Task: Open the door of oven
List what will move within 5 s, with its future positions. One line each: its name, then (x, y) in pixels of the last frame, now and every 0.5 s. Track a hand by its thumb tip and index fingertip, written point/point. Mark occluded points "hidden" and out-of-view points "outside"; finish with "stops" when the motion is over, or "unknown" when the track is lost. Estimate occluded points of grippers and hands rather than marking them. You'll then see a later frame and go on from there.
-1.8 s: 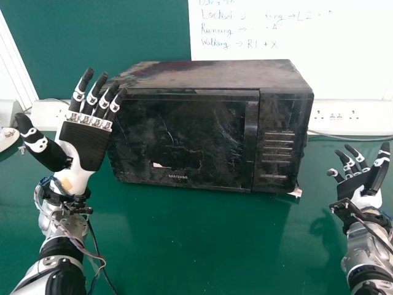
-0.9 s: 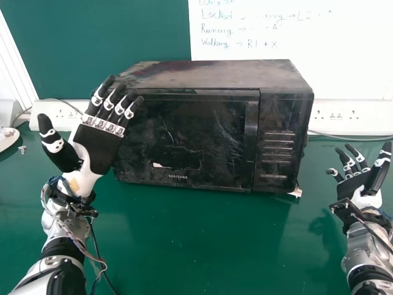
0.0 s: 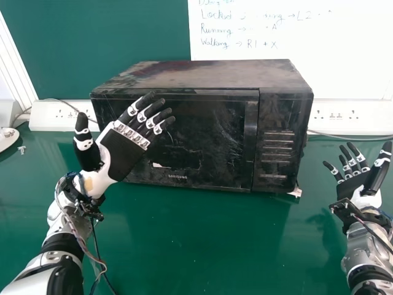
left robot hand: (82, 114)/(153, 94) (99, 107)/(168, 98) (118, 107)/(181, 102) (137, 106)/(195, 107) (156, 105)/(208, 110) (175, 100)/(221, 109) (185, 102)/(223, 113) (194, 106)/(223, 117) (210, 111)/(234, 126) (221, 110)/(241, 130) (226, 111)/(246, 132)
right robot hand: (389, 143)/(349, 144) (389, 143)/(351, 144) (388, 143)/(351, 144) (387, 144)/(352, 144) (387, 144)/(352, 144) (386, 143)/(353, 144) (385, 143)/(353, 144) (385, 143)/(353, 144) (382, 144)/(352, 144) stops

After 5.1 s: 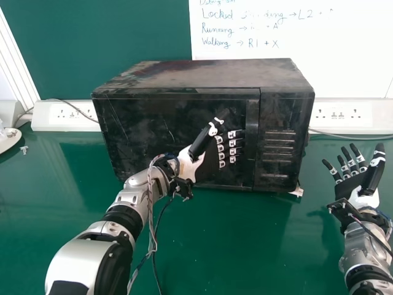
black microwave oven door: (179, 139) (180, 139) (181, 139) (182, 140) (183, 141) (183, 142) (184, 144) (182, 146) (178, 148) (175, 151) (172, 155)
left robot hand: (227, 111)/(247, 132) (234, 112)/(252, 134) (243, 114)/(261, 135) (247, 114)/(265, 137) (249, 115)/(268, 139) (250, 117)/(271, 143) (251, 119)/(274, 146) (244, 126)/(272, 154) (238, 132)/(267, 162) (226, 142)/(256, 174) (213, 152)/(245, 186)

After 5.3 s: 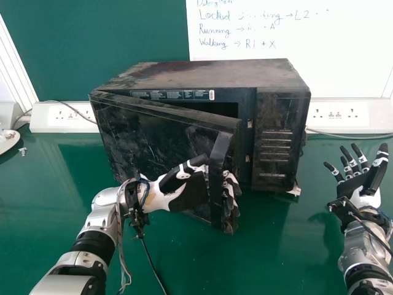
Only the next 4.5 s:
black microwave oven door: (170, 157) (166, 160) (163, 163) (155, 167) (148, 170) (142, 171) (136, 173) (119, 179) (101, 188) (123, 188)
left robot hand: (206, 158)/(238, 193) (191, 167)/(226, 204) (174, 174)/(213, 211) (148, 183)/(192, 220) (133, 195)/(175, 229) (125, 198)/(166, 229) (111, 199)/(155, 226) (62, 188)/(113, 204) (4, 141)/(62, 133) (11, 98)/(14, 138)
right robot hand: (384, 145)/(354, 145) (386, 145)/(354, 145) (389, 144)/(355, 145) stops

